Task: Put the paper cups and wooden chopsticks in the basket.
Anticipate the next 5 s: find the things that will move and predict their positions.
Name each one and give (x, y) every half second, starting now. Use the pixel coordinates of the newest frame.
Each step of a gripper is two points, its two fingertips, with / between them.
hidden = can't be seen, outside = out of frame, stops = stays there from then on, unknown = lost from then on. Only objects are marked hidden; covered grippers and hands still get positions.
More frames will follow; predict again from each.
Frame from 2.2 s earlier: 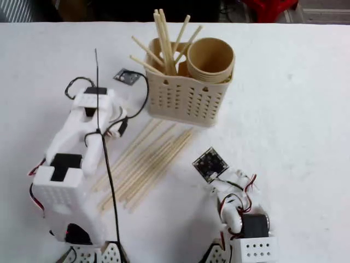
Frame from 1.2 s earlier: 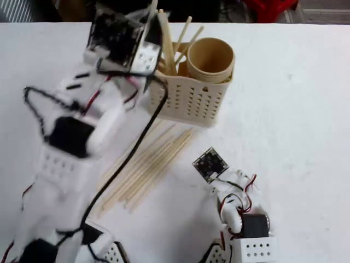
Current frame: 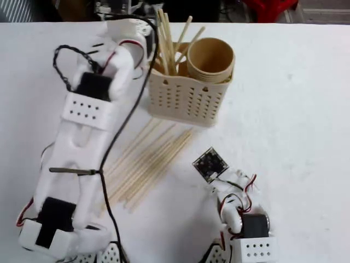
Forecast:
wooden chopstick: (101, 137) (101, 137) (99, 137) (96, 133) (90, 114) (121, 77) (149, 44) (159, 40) (165, 46) (163, 52) (161, 57)
left gripper: (143, 25)/(156, 26) (99, 85)/(111, 88) (89, 118)/(99, 123) (97, 126)/(106, 131) (91, 106)/(96, 108) (120, 73)/(124, 75) (148, 35)/(153, 36) (160, 23)/(166, 25) (157, 42)/(164, 44) (131, 83)/(139, 85) (106, 123)/(115, 127)

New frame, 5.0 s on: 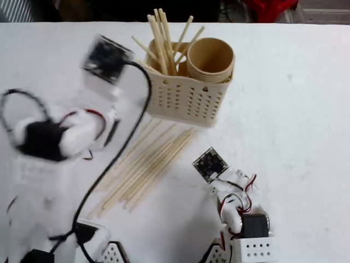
wooden chopstick: (122, 155) (122, 155) (121, 153) (105, 147) (90, 145) (91, 146) (94, 144) (96, 142) (99, 135) (95, 94) (137, 54)
wooden chopstick: (129, 156) (129, 156) (127, 154) (110, 148) (93, 147) (91, 150) (90, 150) (89, 150) (88, 151) (88, 151) hidden
wooden chopstick: (139, 157) (139, 157) (135, 153) (117, 149) (98, 149) (99, 151) (102, 150) (105, 149) stops
left gripper: (106, 123)/(115, 127) (121, 162)/(130, 168) (122, 156)/(132, 162) (104, 150)/(111, 155) (89, 148)/(97, 152) (91, 146)/(99, 150) (94, 143)/(101, 146) (96, 139)/(102, 142) (98, 133)/(102, 134) (94, 91)/(98, 93) (139, 40)/(144, 42)

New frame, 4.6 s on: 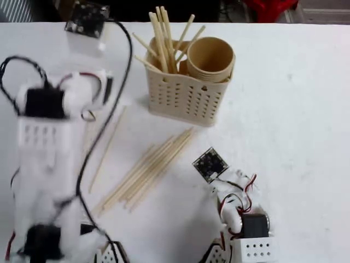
wooden chopstick: (94, 85) (148, 47) (164, 47) (159, 59) stops
wooden chopstick: (88, 151) hidden (88, 151) (88, 151) (88, 150) (88, 149) (88, 148) (96, 121) (119, 56) (134, 31) (144, 34)
left gripper: (93, 82)/(97, 83) (151, 30)/(156, 32) (165, 24)/(173, 26) (141, 19)/(155, 21) (86, 25)/(100, 25) (88, 64)/(99, 65) (90, 103)/(98, 105) (101, 99)/(107, 101) (124, 32)/(130, 33) (139, 4)/(147, 6) (150, 3)/(160, 5)

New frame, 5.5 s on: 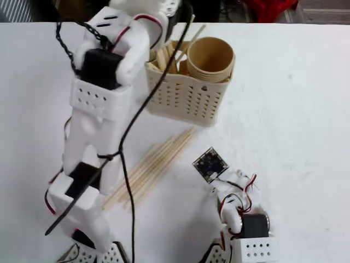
wooden chopstick: (154, 36) (155, 47) (157, 55) (157, 55) (157, 55) (157, 55) (157, 55) (157, 55) (157, 55) (157, 55) hidden
wooden chopstick: hidden hidden (108, 149) (109, 149) (109, 149) (109, 149) (109, 149) (109, 147) (105, 141) (115, 81) (135, 58)
left gripper: (161, 2)/(173, 4) (125, 77)/(135, 80) (98, 140)/(107, 144) (101, 145)/(110, 148) (99, 143)/(109, 146) (99, 143)/(109, 146) (101, 142)/(111, 145) (106, 146)/(114, 149) (103, 141)/(108, 143) (112, 82)/(117, 83) (133, 51)/(139, 53)

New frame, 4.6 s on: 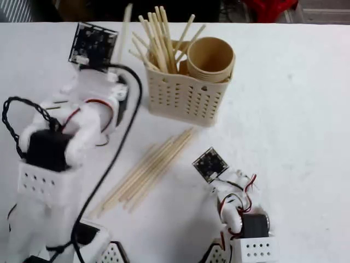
wooden chopstick: (117, 66) (139, 56) (161, 46) (167, 50) (166, 52) (166, 54) stops
wooden chopstick: (122, 180) (122, 180) (122, 180) (122, 180) (122, 180) (122, 180) (122, 180) (121, 179) (120, 178) (118, 165) (112, 116)
left gripper: (114, 67)/(119, 68) (137, 48)/(144, 49) (160, 28)/(169, 30) (166, 23)/(183, 25) (156, 77)/(169, 81) (145, 131)/(155, 137) (135, 163)/(144, 170) (129, 162)/(137, 168) (130, 163)/(135, 167) (125, 155)/(129, 158) (115, 99)/(119, 101)

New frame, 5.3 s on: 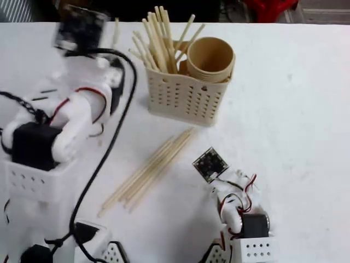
wooden chopstick: (108, 82) (127, 30) (156, 38) (156, 61) stops
left gripper: (108, 59)/(113, 60) (128, 7)/(133, 9) (159, 8)/(166, 9) (151, 7)/(167, 8) (130, 51)/(146, 54) (129, 99)/(144, 106) (132, 132)/(146, 139) (134, 144)/(147, 150) stops

